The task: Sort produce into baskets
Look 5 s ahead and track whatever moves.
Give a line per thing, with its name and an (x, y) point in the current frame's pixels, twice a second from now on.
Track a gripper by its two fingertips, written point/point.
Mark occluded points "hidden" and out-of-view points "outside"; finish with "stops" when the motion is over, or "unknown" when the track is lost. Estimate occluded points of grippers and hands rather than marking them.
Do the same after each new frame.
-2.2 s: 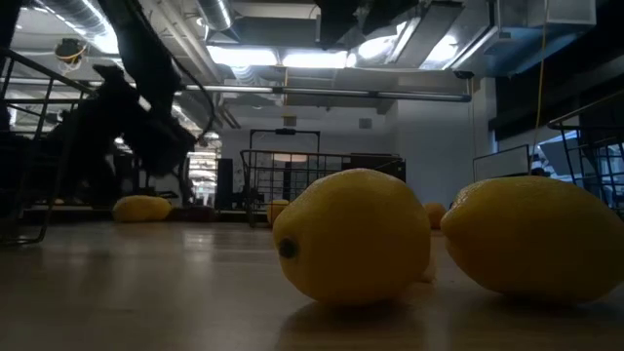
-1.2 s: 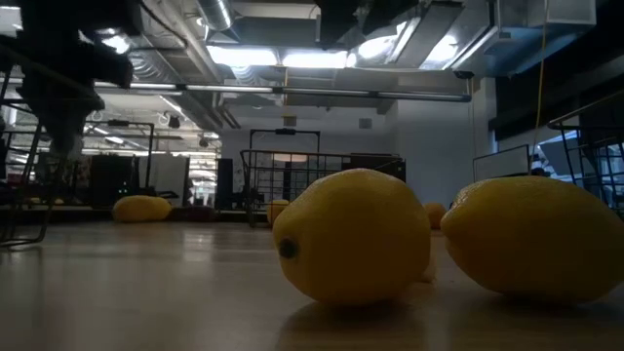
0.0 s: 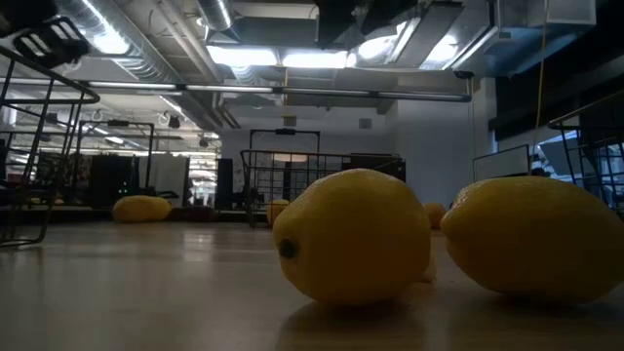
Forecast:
lemon with green stem: (352, 237) (352, 237) (352, 237) (352, 237) (352, 237) (352, 237) (352, 237) (352, 237) (352, 237) (352, 237) (300, 246)
black wire basket: (19, 148) (24, 149) (29, 150) (32, 150) stops
robot's left gripper: outside outside outside outside outside (43, 93)/outside (117, 67)/(95, 50) (127, 50)/(104, 30) stops
robot's right gripper: (322, 47)/(362, 36) (322, 49)/(362, 37) (322, 49)/(362, 37) (322, 49)/(362, 37) (321, 50)/(361, 39) (301, 51)/(343, 49) (288, 57)/(327, 72) (326, 99)/(356, 122) (392, 112)/(400, 143) (365, 171)/(379, 182) (388, 250)/(400, 239)

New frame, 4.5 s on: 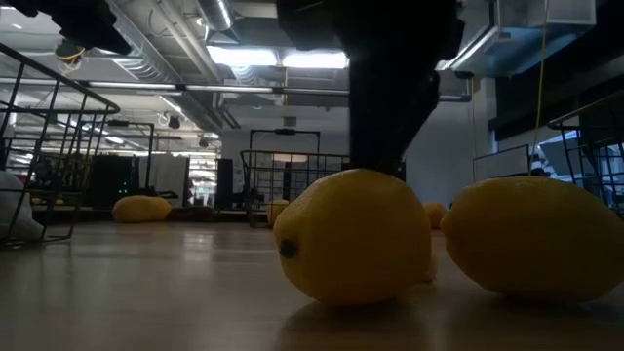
lemon with green stem: (352, 237) (300, 246) (281, 247) stops
yellow lemon: (534, 239) (534, 239) (565, 241) stops
ginger root: (395, 255) (395, 255) (397, 252) (396, 251) (380, 249) (362, 205) (311, 114) (254, 57) (227, 39) (200, 21) (189, 15)
robot's left gripper: (127, 50)/(103, 30) (126, 51)/(104, 30) (127, 51)/(104, 30) (127, 51)/(104, 30) (127, 51)/(104, 30) (127, 50)/(104, 29) (130, 33)/(104, 5) (146, 36)/(116, 4) (195, 49)/(165, 11) (208, 30)/outside (206, 26)/outside
robot's right gripper: (365, 171)/(379, 182) (388, 250)/(400, 239) (397, 273)/(399, 247) (384, 280)/(395, 253) (379, 268)/(381, 259) (376, 249)/(376, 247) (329, 112)/(330, 112) (245, 73)/(248, 74) (222, 60)/(226, 62) (211, 50)/(215, 52) (206, 46)/(210, 48)

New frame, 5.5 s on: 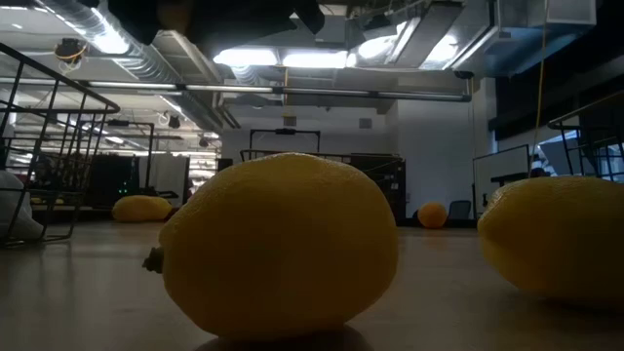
ginger root: (181, 12) (90, 15) hidden hidden hidden hidden hidden hidden hidden hidden hidden
white garlic bulb: (8, 208) (8, 208) (8, 208) (8, 208) (10, 207) (15, 206) (19, 205) (17, 203) (23, 204) (19, 205) (14, 206)
black wire basket: (37, 150) (37, 150) (37, 150) (37, 150) (36, 148) (35, 145) (33, 142) (31, 138) (40, 140) stops
robot's left gripper: (198, 23)/outside (108, 24)/outside outside outside outside outside outside outside outside outside outside
robot's right gripper: (193, 37)/(213, 48) (198, 44)/(222, 57) (198, 45)/(222, 57) (188, 51)/(214, 66) (180, 48)/(206, 62) (175, 50)/(204, 67) stops

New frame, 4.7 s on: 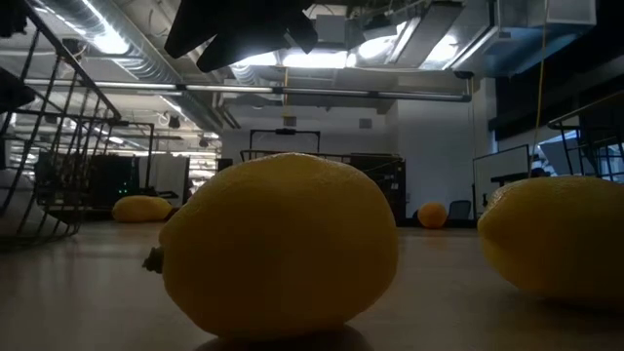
yellow lemon: (567, 241) (567, 241) (567, 241) (567, 241) (567, 241) (567, 241) (567, 241) (567, 241) (552, 241) (453, 146) (388, 100)
black wire basket: (39, 142) (39, 142) (29, 146) (23, 152) stops
robot's right gripper: (174, 52)/(202, 68) (174, 52)/(202, 68) (179, 57)/(206, 72) (182, 53)/(209, 68) outside/(313, 25) (388, 37)/(387, 87) (612, 148)/(534, 178) outside/(567, 236) (608, 310)/(556, 281) (458, 172)/(450, 169) (383, 130)/(387, 125)

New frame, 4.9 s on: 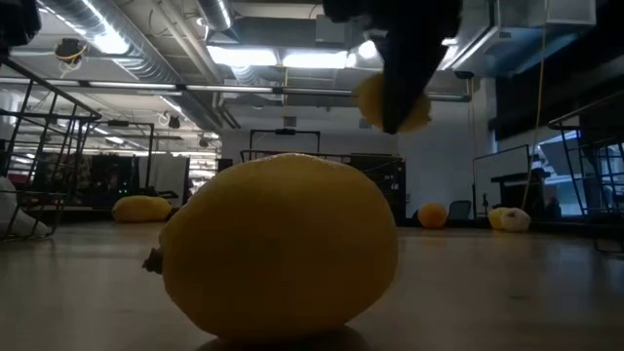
yellow lemon: (393, 102) (369, 93) (347, 116) hidden hidden hidden hidden hidden hidden hidden hidden
robot's left gripper: outside (84, 41)/(56, 18) (101, 41)/(81, 23) (106, 48)/(87, 35) stops
robot's right gripper: (391, 129)/(394, 125) (362, 111)/(370, 106) (339, 127)/(352, 124) (323, 168)/(338, 168) (321, 190)/(337, 189) (317, 191)/(339, 189) (297, 130)/(319, 135) (249, 125)/(270, 131) (257, 171)/(277, 171) (267, 175)/(286, 175) (249, 164)/(270, 166)

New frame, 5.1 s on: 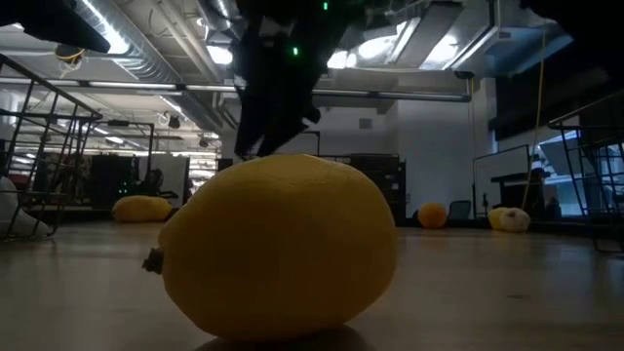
lemon with green stem: (279, 247) (279, 247) (279, 247) (279, 247) (64, 244) (25, 242) (33, 242) (24, 243) (8, 244) (12, 235) (16, 240)
robot's right gripper: (241, 154)/(263, 158) (233, 137)/(257, 150) (327, 83)/(325, 123) (360, 67)/(325, 127) (296, 238)/(276, 226) (302, 247)/(282, 229) (234, 116)/(255, 171) outside/(82, 48) outside/(29, 128) outside/(71, 189) outside/(74, 176)

